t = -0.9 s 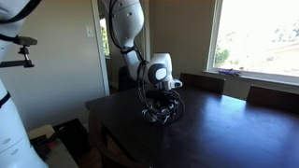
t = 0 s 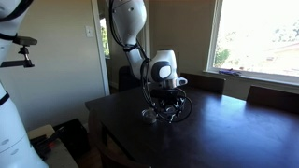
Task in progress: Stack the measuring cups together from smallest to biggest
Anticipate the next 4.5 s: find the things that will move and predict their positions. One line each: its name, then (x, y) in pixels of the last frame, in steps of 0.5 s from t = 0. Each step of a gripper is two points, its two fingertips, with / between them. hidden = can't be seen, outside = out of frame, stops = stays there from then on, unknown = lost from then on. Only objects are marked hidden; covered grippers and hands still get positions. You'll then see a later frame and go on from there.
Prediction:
small metal measuring cup: (171, 112) (166, 105) (155, 105) (152, 108) (149, 111) (149, 111) (150, 113) stops
gripper: (178, 117)/(167, 114) (173, 107)/(163, 106) (162, 108)/(152, 107) (156, 114)/(145, 113) (155, 114)/(144, 114) (154, 114)/(143, 114) (157, 113)/(146, 113) (159, 112)/(144, 112) (157, 107)/(142, 106) (156, 97)/(140, 96)

